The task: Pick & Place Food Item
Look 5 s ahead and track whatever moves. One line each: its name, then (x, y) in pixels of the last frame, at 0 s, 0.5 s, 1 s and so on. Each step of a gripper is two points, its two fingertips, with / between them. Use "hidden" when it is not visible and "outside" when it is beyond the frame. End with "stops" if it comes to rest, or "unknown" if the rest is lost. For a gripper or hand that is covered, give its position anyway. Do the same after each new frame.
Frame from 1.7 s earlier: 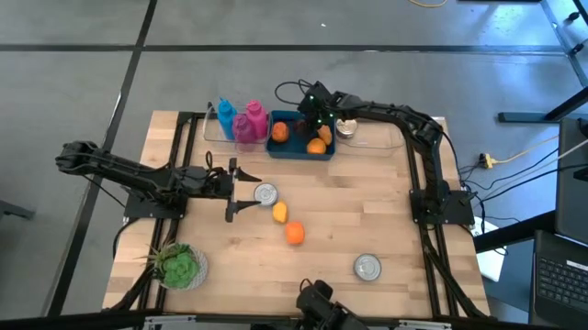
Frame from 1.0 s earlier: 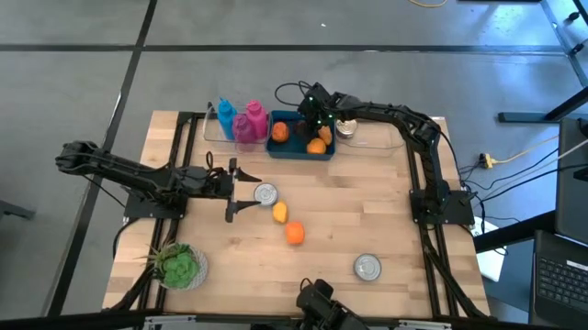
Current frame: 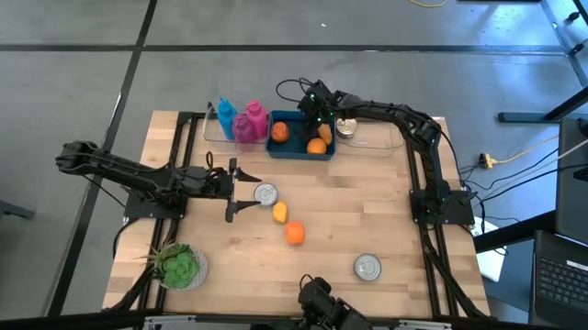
robot's left gripper: (262, 181)/(261, 201) (262, 181)/(261, 201) (262, 182)/(261, 201) (262, 182)/(261, 201) (262, 181)/(261, 201) (262, 179)/(262, 198) (261, 174)/(263, 192) (257, 179)/(260, 196) (256, 187)/(256, 205) (262, 194)/(259, 211) (262, 195)/(258, 212)
robot's right gripper: (294, 132)/(302, 122) (295, 128)/(304, 118) (285, 110)/(294, 98) (298, 104)/(307, 87) (336, 143)/(341, 127) (347, 188)/(344, 170) (332, 202)/(332, 186) (325, 204)/(324, 185) (316, 190)/(317, 171) stops

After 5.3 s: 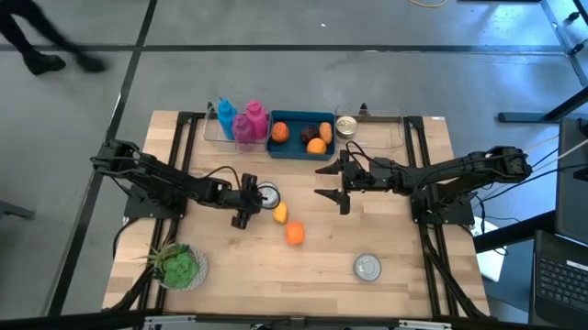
silver tin can: (267, 195) (267, 195) (267, 193) (268, 192) (268, 191) (266, 191) (266, 191) (266, 191) (268, 189) (271, 184) (272, 180)
robot's left gripper: (262, 195)/(258, 209) (261, 197)/(259, 204) (263, 201)/(262, 201) (264, 200)/(264, 200) (264, 197)/(264, 197) (259, 193)/(258, 199) (261, 195)/(258, 207) (263, 195)/(259, 205) (264, 194)/(261, 203) (264, 189)/(262, 195) (263, 192)/(263, 192)

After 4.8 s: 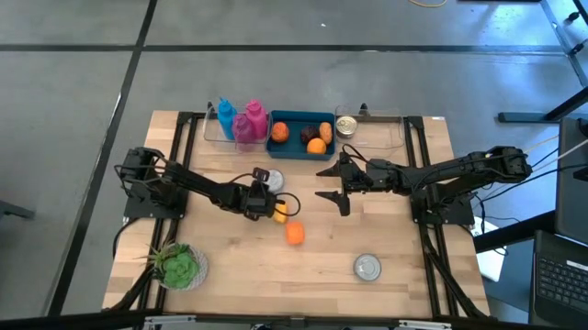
silver tin can: (272, 181) (271, 180) (269, 180) (271, 179) (283, 180) (291, 183) (292, 196) (292, 202) stops
yellow mango: (279, 212) (279, 212) (279, 212) (279, 212) (279, 212) (279, 212) (279, 212) (269, 222) stops
robot's left gripper: (263, 191)/(262, 193) (264, 191)/(264, 191) (267, 188)/(267, 188) (267, 186)/(267, 186) (279, 187)/(279, 187) (284, 191)/(284, 191) (288, 191)/(288, 191) (287, 190)/(287, 190) (280, 195)/(280, 195) (276, 178)/(276, 178) (271, 170)/(271, 176)
robot's right gripper: (315, 193)/(316, 175) (315, 193)/(316, 175) (315, 193)/(316, 175) (315, 193)/(316, 175) (318, 197)/(319, 179) (320, 195)/(319, 176) (316, 197)/(310, 180) (314, 199)/(308, 182) (309, 210)/(302, 193) (310, 216)/(301, 200) (306, 220)/(297, 205)

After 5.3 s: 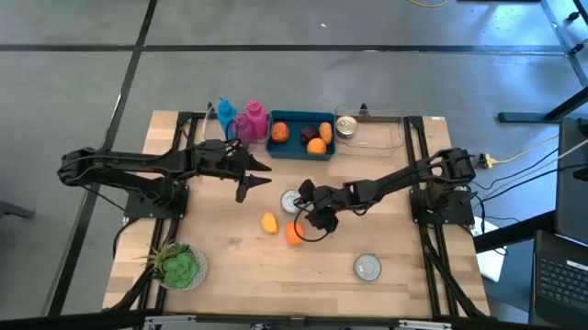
silver tin can: (292, 202) (291, 202) (291, 200) (293, 192) (299, 187) (310, 178) (323, 162) (335, 145) (347, 128) stops
robot's right gripper: (304, 217)/(296, 204) (304, 213)/(297, 202) (302, 210)/(297, 203) (299, 203)/(299, 203) (302, 197)/(302, 197) (312, 191)/(312, 191) (328, 173)/(328, 173) (346, 153)/(346, 153) (353, 136)/(353, 136) (351, 131)/(351, 131) (347, 128)/(347, 128)

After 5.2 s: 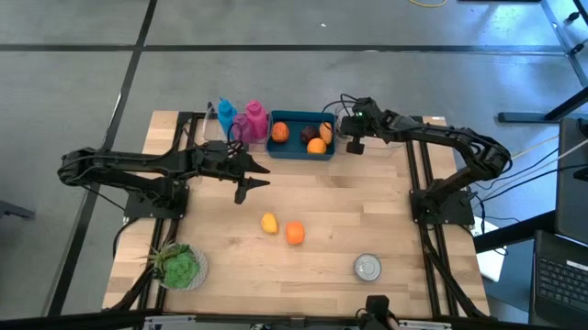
robot's left gripper: (269, 172)/(269, 182) (269, 173)/(268, 183) (268, 175)/(268, 185) (268, 175)/(268, 185) (268, 175)/(268, 185) (268, 175)/(268, 184) (268, 176)/(267, 185) (261, 192)/(260, 201) (265, 207)/(261, 217) (273, 219)/(265, 234) (274, 222)/(265, 234)
robot's right gripper: (347, 126)/(347, 126) (343, 124)/(343, 124) (345, 127)/(345, 127) (344, 130)/(344, 126) (346, 129)/(349, 119) (341, 125)/(346, 114) (339, 150)/(341, 138) (338, 189)/(336, 176) (319, 204)/(318, 191) (318, 218)/(315, 205) (321, 229)/(317, 216)

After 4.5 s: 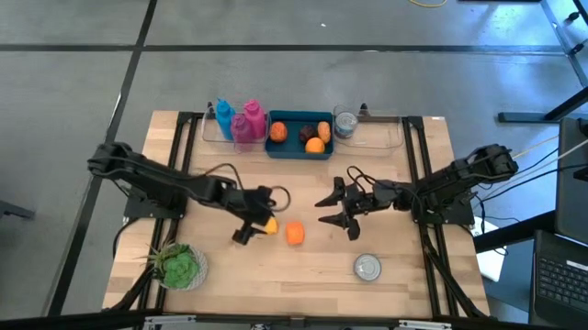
robot's right gripper: (318, 218)/(315, 205) (321, 229)/(317, 216) stops

